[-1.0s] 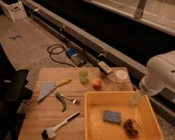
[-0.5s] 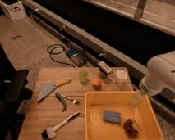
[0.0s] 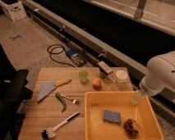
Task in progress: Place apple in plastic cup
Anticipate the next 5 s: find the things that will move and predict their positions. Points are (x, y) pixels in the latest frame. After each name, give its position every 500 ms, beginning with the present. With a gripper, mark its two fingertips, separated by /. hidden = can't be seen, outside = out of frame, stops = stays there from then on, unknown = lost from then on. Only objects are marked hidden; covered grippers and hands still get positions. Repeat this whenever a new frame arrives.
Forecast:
robot's right gripper: (133, 103)/(150, 91) (133, 103)/(150, 91) (133, 103)/(150, 91) (131, 101)/(149, 89) (113, 97)/(129, 83) (113, 97)/(128, 82) (107, 91)/(122, 78) (92, 85)/(105, 74) (91, 85)/(103, 75) (91, 84)/(105, 74) (90, 84)/(104, 75)

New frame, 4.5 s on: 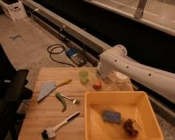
red-orange apple: (97, 84) (97, 84) (97, 84) (97, 84) (96, 84) (95, 84) (91, 79) (86, 71) (84, 70) (84, 73) (84, 74)
robot's right gripper: (91, 84)/(105, 74) (90, 84)/(104, 75) (91, 85)/(104, 77) (92, 87)/(104, 81) (91, 88)/(101, 82) (94, 86)/(97, 84) (93, 80)/(93, 79) (86, 72)/(89, 70) (81, 74)/(89, 66) (81, 75)/(90, 68) (82, 75)/(91, 68)

